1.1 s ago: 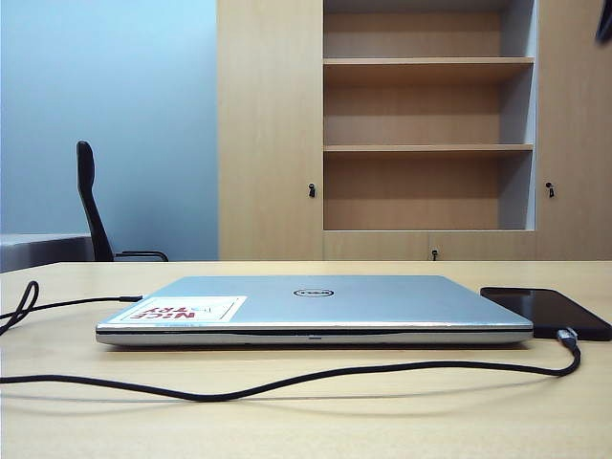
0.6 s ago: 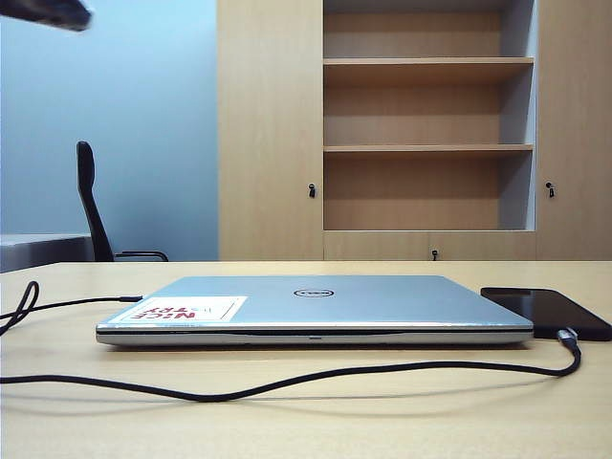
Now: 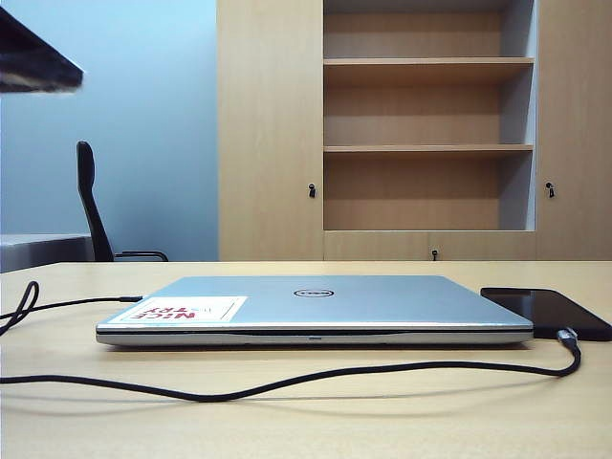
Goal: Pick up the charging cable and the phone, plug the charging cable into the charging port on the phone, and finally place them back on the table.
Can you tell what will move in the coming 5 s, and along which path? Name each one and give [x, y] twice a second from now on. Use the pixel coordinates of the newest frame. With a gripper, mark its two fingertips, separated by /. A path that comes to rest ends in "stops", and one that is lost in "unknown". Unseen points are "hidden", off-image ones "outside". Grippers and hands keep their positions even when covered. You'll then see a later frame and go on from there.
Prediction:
robot's left gripper: [73, 79]/[75, 77] [78, 143]/[80, 142] outside outside outside outside stops

